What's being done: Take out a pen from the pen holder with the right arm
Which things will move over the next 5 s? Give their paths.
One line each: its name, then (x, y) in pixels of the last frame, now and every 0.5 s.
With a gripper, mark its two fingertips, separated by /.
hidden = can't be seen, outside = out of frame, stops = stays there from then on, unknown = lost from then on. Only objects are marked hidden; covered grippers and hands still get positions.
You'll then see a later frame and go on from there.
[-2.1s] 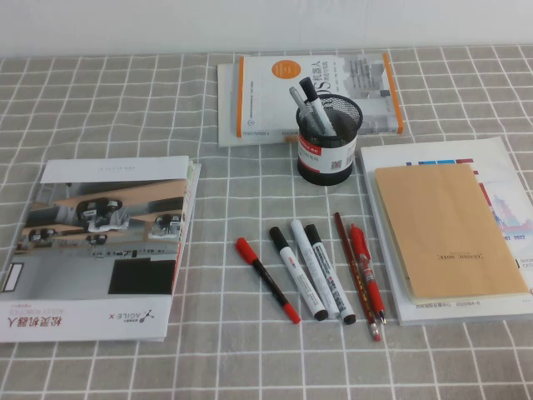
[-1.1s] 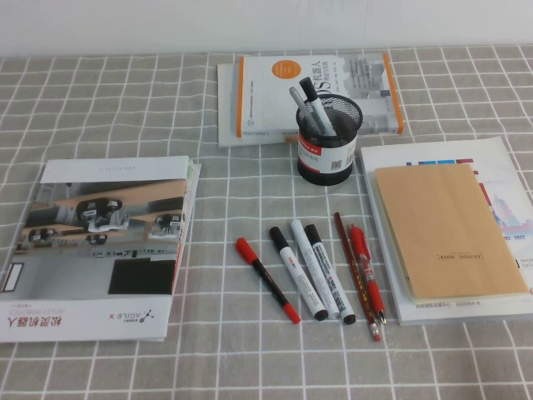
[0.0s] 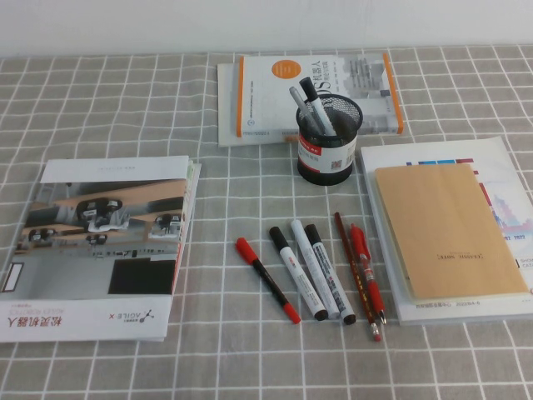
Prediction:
black robot gripper: outside (400, 222)/(389, 205) (299, 172)/(299, 154) (294, 132)/(301, 103) (293, 112)/(301, 79) (291, 125)/(301, 92) (291, 123)/(301, 90) (292, 123)/(301, 90) (292, 123)/(300, 90) (291, 123)/(298, 93) (288, 125)/(296, 100)

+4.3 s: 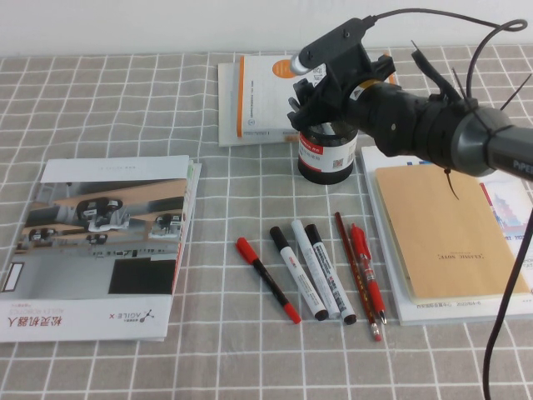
white marker with black cap: (321, 123) (321, 124) (321, 124) (321, 124) (307, 158) (292, 193) (278, 225) (267, 248) (256, 271) (247, 289) (248, 288)
black robot gripper: (292, 123)/(299, 90) (290, 124)/(297, 97) (287, 126)/(295, 105) (284, 127)/(292, 112) (266, 146)/(267, 132) (249, 164)/(242, 151) (233, 183)/(220, 172) (226, 208)/(211, 197) (219, 233)/(202, 222) (215, 246)/(198, 235) (225, 208)/(217, 196)

